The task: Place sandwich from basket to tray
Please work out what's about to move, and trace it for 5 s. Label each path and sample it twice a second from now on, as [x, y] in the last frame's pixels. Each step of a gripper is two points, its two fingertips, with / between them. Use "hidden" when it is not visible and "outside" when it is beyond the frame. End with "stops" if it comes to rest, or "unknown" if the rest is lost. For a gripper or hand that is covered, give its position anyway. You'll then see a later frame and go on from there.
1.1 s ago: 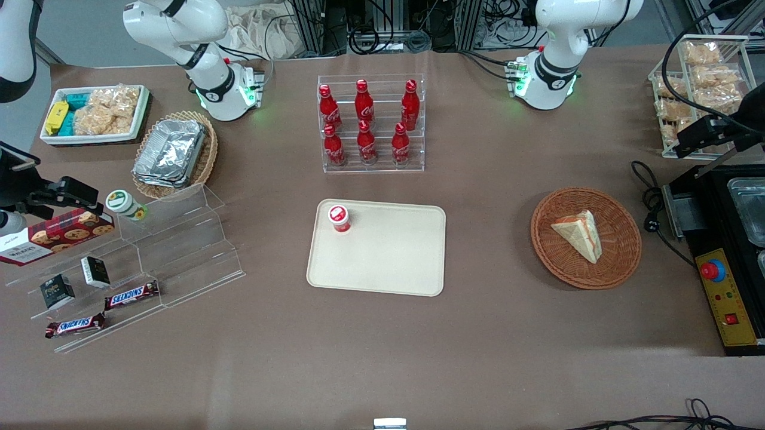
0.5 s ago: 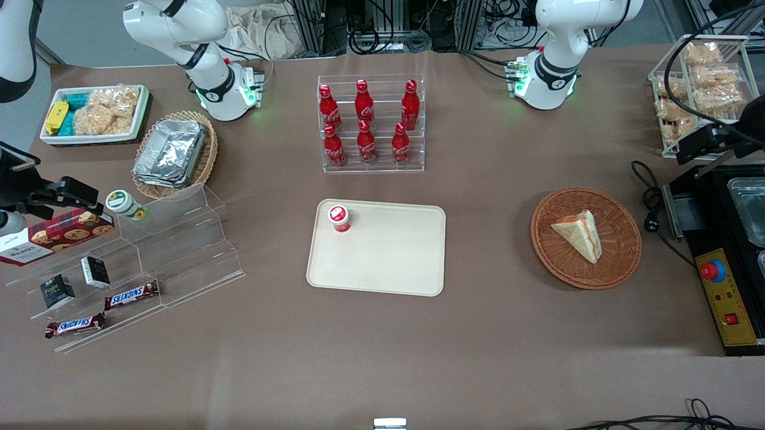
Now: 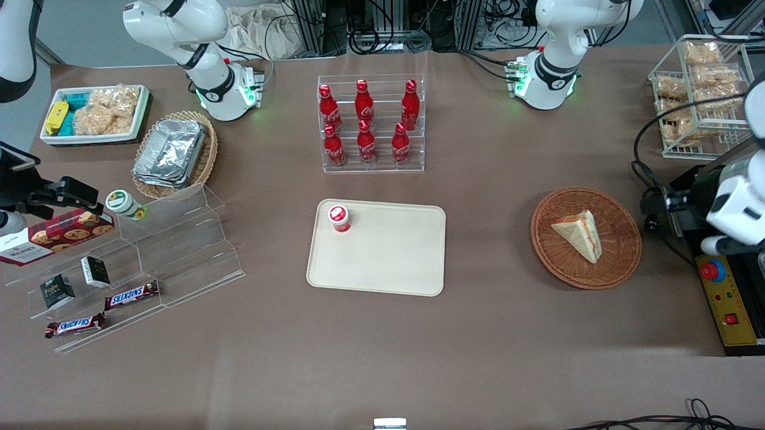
wrapped triangular sandwich: [580, 234] [580, 234] [580, 234] [580, 234] [582, 240] [587, 250] [574, 228] [505, 220] [452, 238] [432, 242] [430, 242]
gripper: [641, 217]/[684, 210] [603, 246]/[636, 231] [583, 245]/[610, 228] [574, 238]/[600, 222] [575, 238]/[593, 225] [586, 250]/[591, 246] [582, 225]/[588, 222] [498, 204]/[505, 202] [439, 228]/[445, 227] [428, 237]/[434, 237] [413, 243]/[440, 239]

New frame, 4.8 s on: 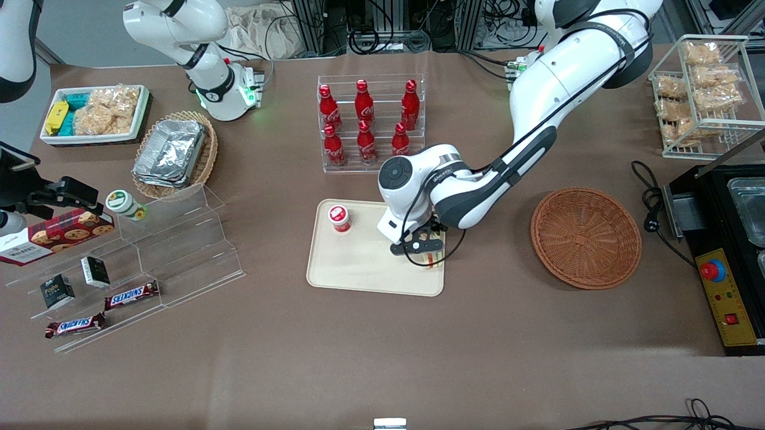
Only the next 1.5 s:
gripper: [420, 240]/[436, 238] [416, 252]/[450, 243] [477, 245]/[514, 224] [549, 231]/[591, 211]

